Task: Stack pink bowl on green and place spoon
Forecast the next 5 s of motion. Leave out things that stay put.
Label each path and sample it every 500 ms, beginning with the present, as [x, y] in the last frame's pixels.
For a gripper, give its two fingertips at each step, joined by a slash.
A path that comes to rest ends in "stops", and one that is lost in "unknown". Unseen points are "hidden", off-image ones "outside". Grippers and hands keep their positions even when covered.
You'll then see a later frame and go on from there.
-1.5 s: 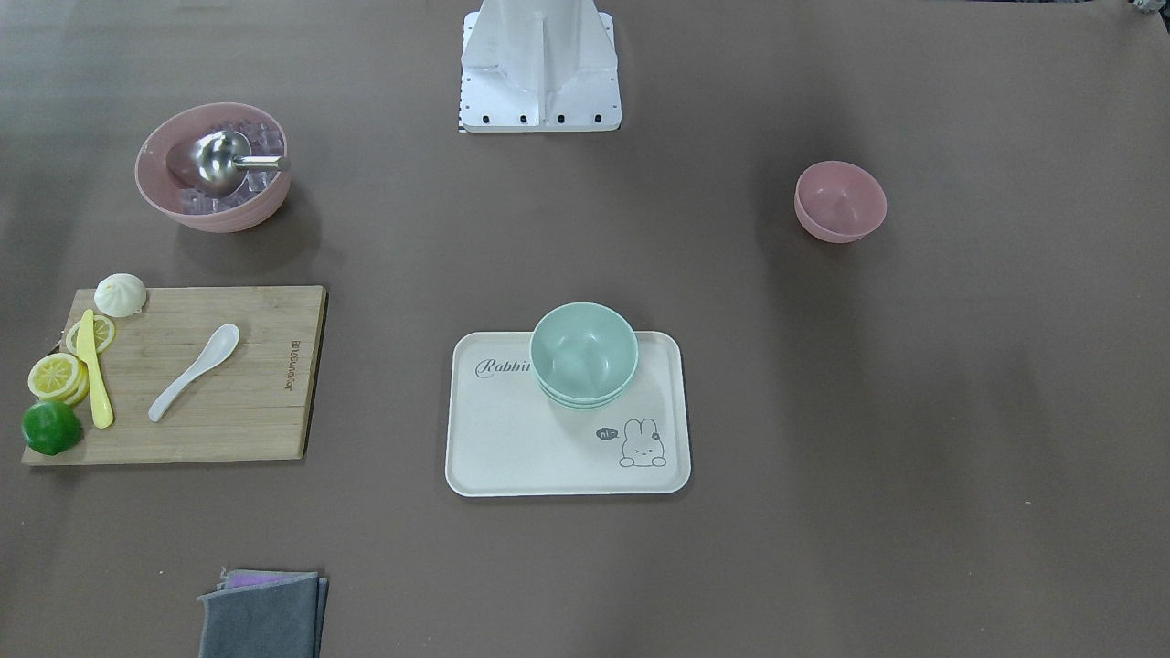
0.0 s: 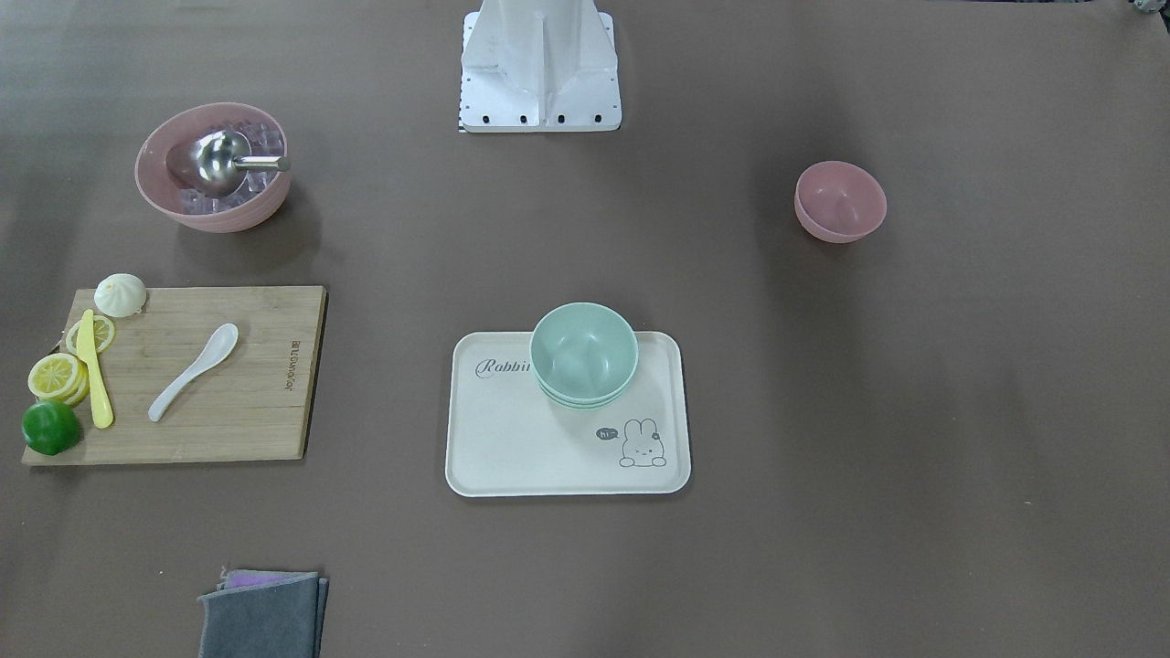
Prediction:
robot's left gripper: outside outside outside outside [1146, 268]/[1080, 236] [997, 262]/[941, 238] [938, 233]/[889, 210] [907, 226]/[877, 211] [895, 224]/[875, 214] [888, 222]/[877, 216] [881, 220]/[878, 219]

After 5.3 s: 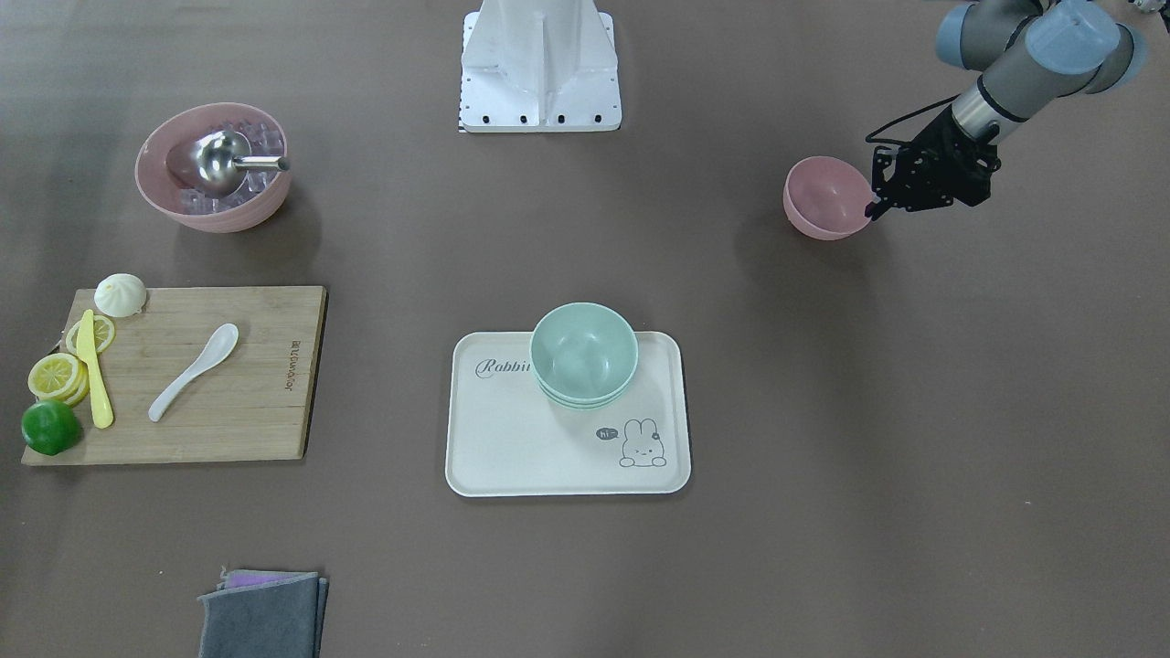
small pink bowl: [830, 197] [805, 228] [729, 269] [646, 310] [592, 337] [590, 338] [588, 339] [586, 341] stops
robot's left gripper: [870, 219]/[868, 218] [857, 245]/[854, 244] [787, 282]/[784, 281] [702, 317]/[698, 316] [641, 359]/[637, 358] [627, 359]/[623, 358] [641, 351]/[637, 351] [637, 348]/[634, 348] [635, 348]/[632, 347] [637, 357]/[633, 357] [638, 362]/[635, 361]

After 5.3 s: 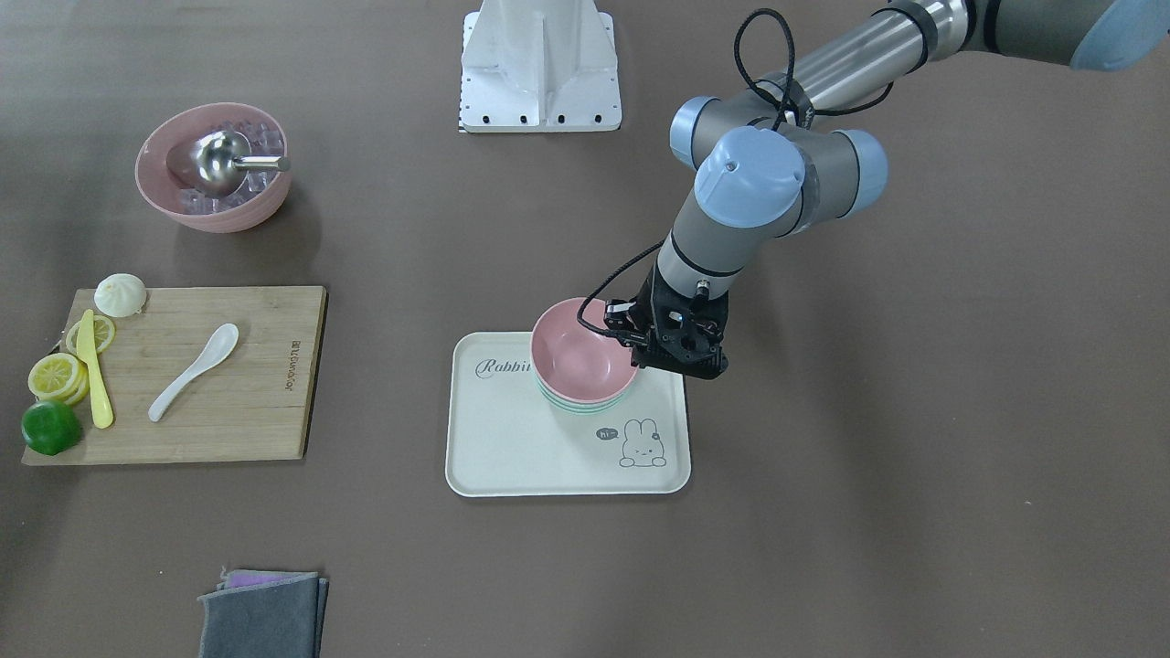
robot's left gripper: [638, 363]/[635, 362] [654, 367]/[621, 358] [810, 363]/[739, 338] [1092, 321]/[1007, 289] outside outside stops
robot's right gripper: outside outside outside [60, 328]/outside [118, 337]/[49, 335] [176, 347]/[106, 343] [187, 378]/[129, 357] [202, 387]/[157, 364] [191, 386]/[160, 369] [192, 387]/[169, 374] [192, 389]/[172, 378]

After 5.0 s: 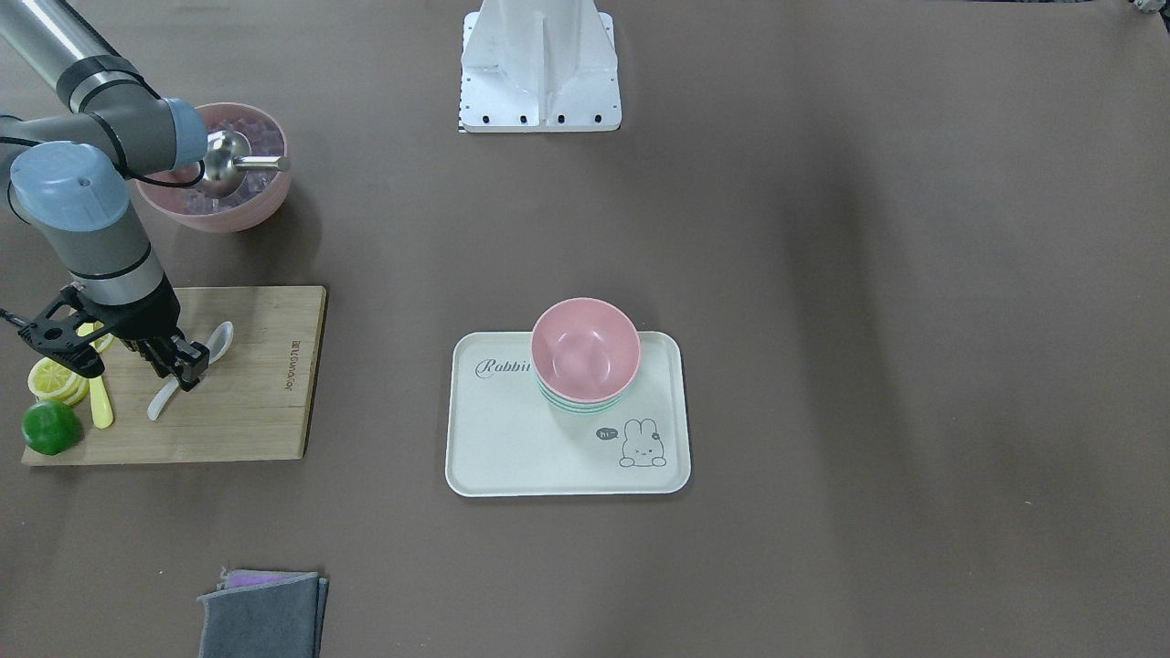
white soup spoon: [194, 366] [199, 368] [245, 371] [319, 375] [404, 371] [496, 362] [576, 354] [574, 353] [570, 356] [566, 360] [563, 362]
robot's right gripper: [192, 389]/[173, 378] [191, 387]/[187, 385] [216, 403]/[212, 401] [293, 408]/[289, 404] [401, 388]/[398, 385] [523, 395]/[519, 391] [568, 373]/[564, 369] [570, 368]/[566, 365] [567, 389]/[536, 368] [544, 413]/[478, 375] [381, 451]/[304, 425]

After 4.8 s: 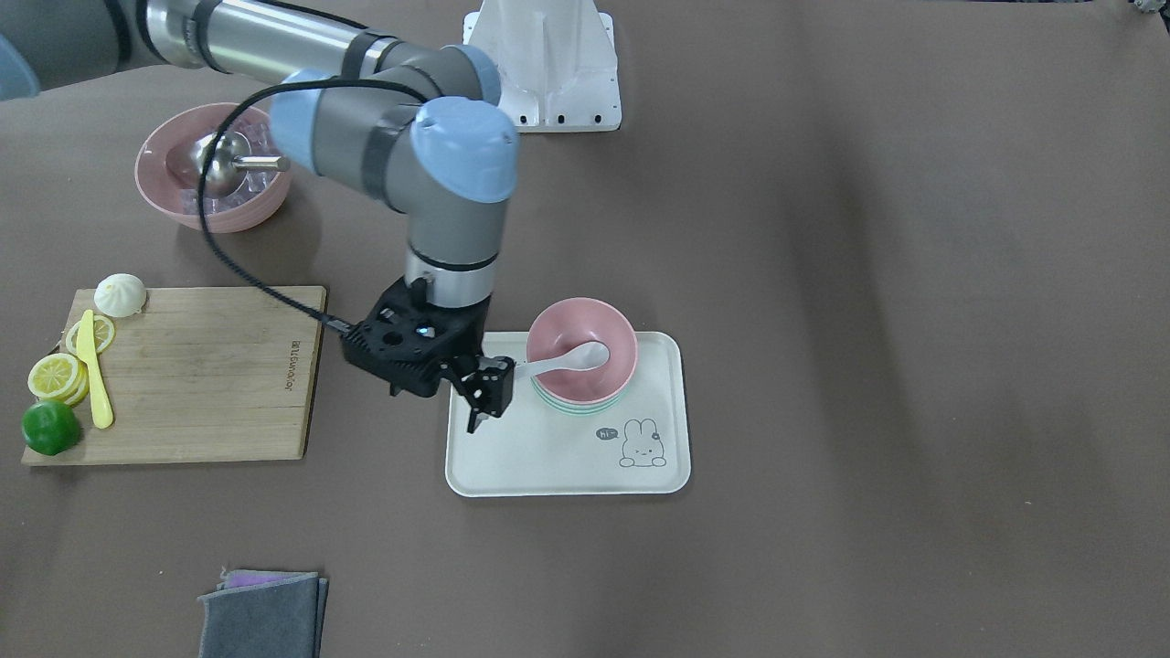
robot's right gripper: [471, 431]/[400, 396] [273, 468]/[189, 452] outside outside outside outside outside outside stops

